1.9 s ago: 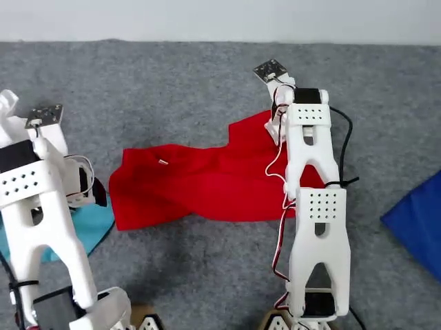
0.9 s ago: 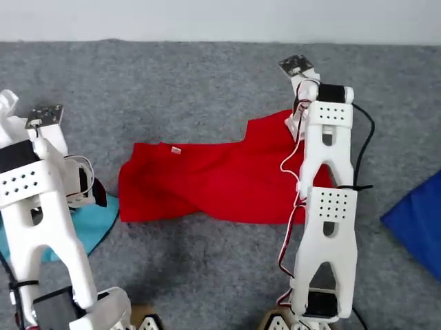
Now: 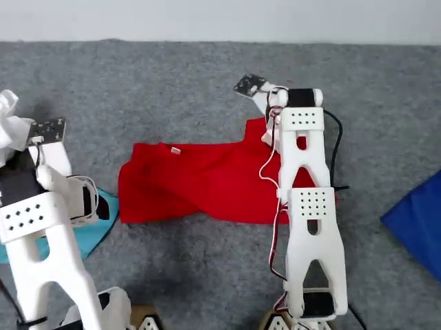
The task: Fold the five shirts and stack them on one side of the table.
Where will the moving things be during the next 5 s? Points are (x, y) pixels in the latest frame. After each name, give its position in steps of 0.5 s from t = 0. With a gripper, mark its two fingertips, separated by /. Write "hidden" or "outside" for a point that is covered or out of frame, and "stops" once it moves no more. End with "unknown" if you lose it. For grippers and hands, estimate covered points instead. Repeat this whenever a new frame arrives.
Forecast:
right gripper: (293, 146)/(307, 129) (292, 144)/(302, 132) (294, 141)/(299, 136) (300, 141)/(305, 137) (303, 140)/(308, 136) (303, 138)/(309, 132) (302, 136)/(309, 130) (298, 134)/(308, 128) (298, 128)/(312, 121) (300, 172)/(322, 160) (319, 205)/(340, 193)

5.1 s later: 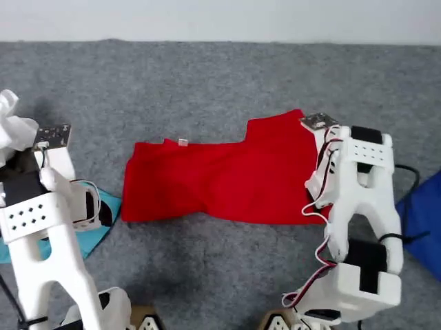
red shirt: (238, 175) (239, 177) (241, 178) (253, 186) (262, 191) (262, 191) (261, 192) (256, 194) (247, 199) (237, 206) (234, 208)
left gripper: (111, 226)/(77, 231) (111, 226)/(77, 231) (111, 226)/(77, 231) (111, 226)/(77, 231) (121, 220)/(88, 223) (145, 204)/(114, 201) (167, 220)/(138, 219) (160, 228)/(145, 227) (143, 238)/(136, 237) (128, 253)/(121, 251) (122, 238)/(106, 239)
right gripper: (324, 211)/(344, 199) (322, 212)/(329, 210) (324, 214)/(330, 211) (342, 223)/(349, 221) (356, 224)/(367, 220) (356, 210)/(377, 199) (344, 205)/(367, 194) (344, 204)/(366, 192) (333, 202)/(356, 190) (314, 199)/(338, 185) (307, 189)/(331, 175)

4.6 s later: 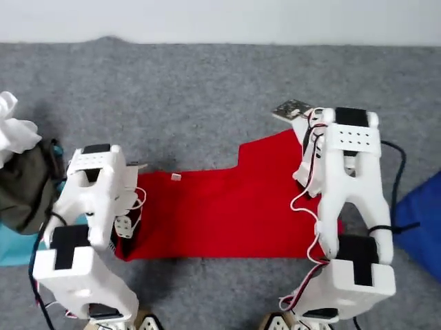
left gripper: (125, 256)/(118, 254) (122, 234)/(103, 235) (118, 211)/(88, 215) (125, 194)/(86, 198) (145, 186)/(106, 186) (189, 221)/(151, 210) (176, 207)/(153, 202) (157, 204)/(147, 201) (141, 194)/(134, 193) (151, 187)/(125, 186) (150, 176)/(111, 177)
right gripper: (310, 198)/(335, 184) (306, 187)/(330, 172) (303, 175)/(326, 160) (299, 167)/(321, 151) (296, 164)/(317, 148) (294, 164)/(316, 148) (294, 164)/(316, 148) (294, 164)/(316, 148) (291, 164)/(312, 148) (286, 167)/(307, 151) (289, 167)/(310, 151)

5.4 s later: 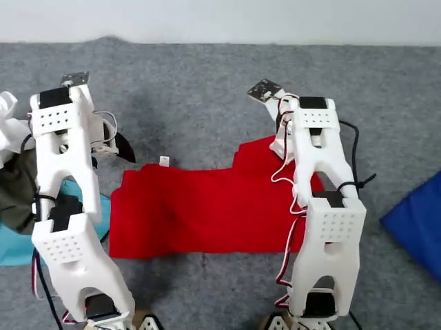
red shirt: (228, 205) (228, 205) (228, 205) (228, 205) (235, 200) (239, 196) (236, 200) (234, 203) (238, 198) (243, 195) (247, 195)
left gripper: (135, 162)/(96, 168) (134, 163)/(96, 168) (135, 166)/(96, 172) (136, 168)/(97, 175) (136, 168)/(97, 175) (136, 168)/(97, 175) (136, 168)/(97, 175) (136, 168)/(97, 175) (135, 170)/(98, 177) (133, 176)/(99, 180) (132, 178)/(100, 183)
right gripper: (296, 165)/(315, 150) (296, 162)/(314, 148) (298, 161)/(309, 152) (299, 159)/(305, 155) (306, 150)/(312, 146) (309, 147)/(314, 142) (296, 169)/(300, 164) (289, 193)/(293, 188) (300, 163)/(306, 157) (319, 149)/(326, 144) (328, 156)/(336, 150)

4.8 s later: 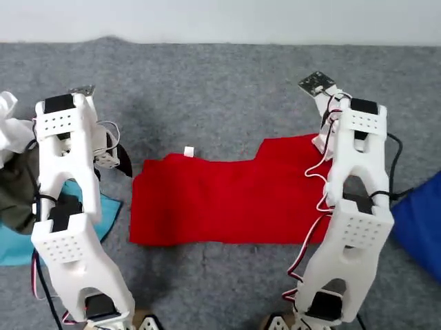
red shirt: (247, 195) (247, 195) (247, 194) (247, 194) (247, 194) (247, 193) (246, 194) (243, 198) (240, 202) stops
left gripper: (132, 177)/(99, 181) (132, 180)/(100, 184) (133, 183)/(101, 187) (133, 185)/(101, 189) (133, 185)/(101, 189) (133, 185)/(101, 189) (133, 185)/(101, 189) (133, 185)/(101, 189) (133, 185)/(101, 189) (132, 182)/(100, 186) (147, 189)/(109, 193)
right gripper: (331, 157)/(340, 153) (322, 154)/(331, 147) (312, 150)/(323, 142) (305, 147)/(316, 138) (309, 147)/(315, 142) (312, 136)/(318, 131) (306, 138)/(311, 133) (294, 167)/(299, 162) (289, 195)/(294, 188) (279, 204)/(287, 190) (290, 196)/(304, 176)

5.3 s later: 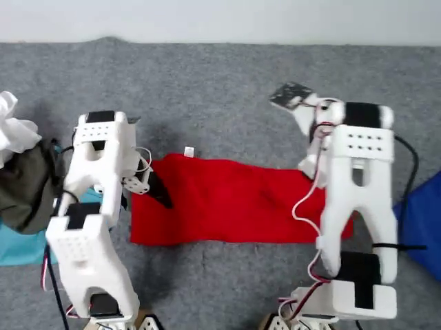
red shirt: (240, 203) (240, 202) (237, 196) (263, 194) (288, 197) (287, 201) stops
left gripper: (172, 208)/(126, 210) (166, 210)/(149, 209) (165, 188)/(159, 185) (234, 189)/(229, 186) (304, 210)/(300, 205) (329, 215)/(310, 206) (261, 160)/(236, 153) (212, 175)/(185, 165) (201, 194)/(174, 183) (197, 209)/(171, 197) (194, 218)/(169, 206)
right gripper: (325, 188)/(341, 168) (340, 189)/(358, 171) (363, 203)/(383, 187) (407, 231)/(422, 217) outside outside (340, 199)/(362, 185) (332, 190)/(354, 179) stops

